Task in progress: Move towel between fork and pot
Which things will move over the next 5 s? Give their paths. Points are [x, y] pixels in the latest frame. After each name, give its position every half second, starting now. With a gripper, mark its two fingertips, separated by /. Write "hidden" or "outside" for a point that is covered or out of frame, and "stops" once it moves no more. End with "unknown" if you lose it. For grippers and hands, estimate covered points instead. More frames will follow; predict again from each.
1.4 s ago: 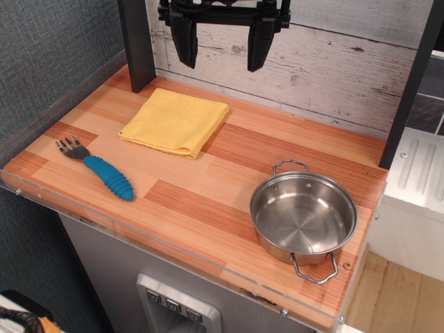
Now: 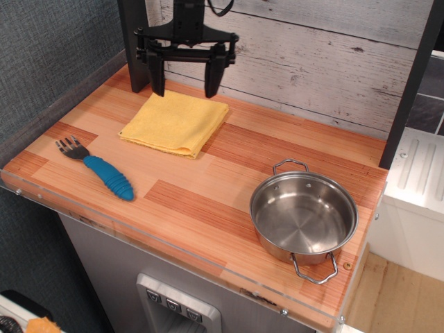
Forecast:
yellow folded towel: [175, 123] [175, 123] [175, 123] [177, 123] [183, 126] [202, 139] [209, 153] [213, 167] [212, 181] [204, 193] [194, 205]
black robot gripper: [160, 96]/[210, 97] [149, 105]/[194, 108] [155, 117]/[179, 119] [164, 123]/[174, 124] [172, 127]/[179, 128] [191, 140]/[198, 140] [198, 153]/[205, 154] [203, 166]/[211, 167] [201, 178]/[208, 179] [192, 189]/[201, 191] [182, 200]/[191, 201]

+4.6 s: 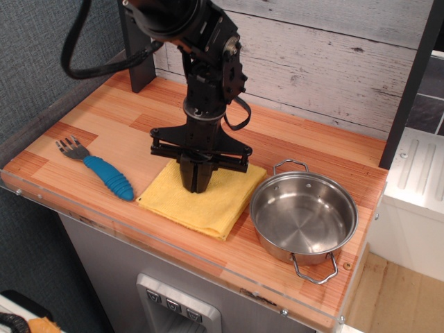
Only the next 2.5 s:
yellow folded towel: [203, 195] [191, 207] [179, 212] stops
black robot gripper: [191, 191]/[199, 193] [179, 203]/[187, 204] [165, 210]/[174, 211] [155, 202]/[171, 203] [140, 176]/[191, 182] [129, 149]/[185, 154]

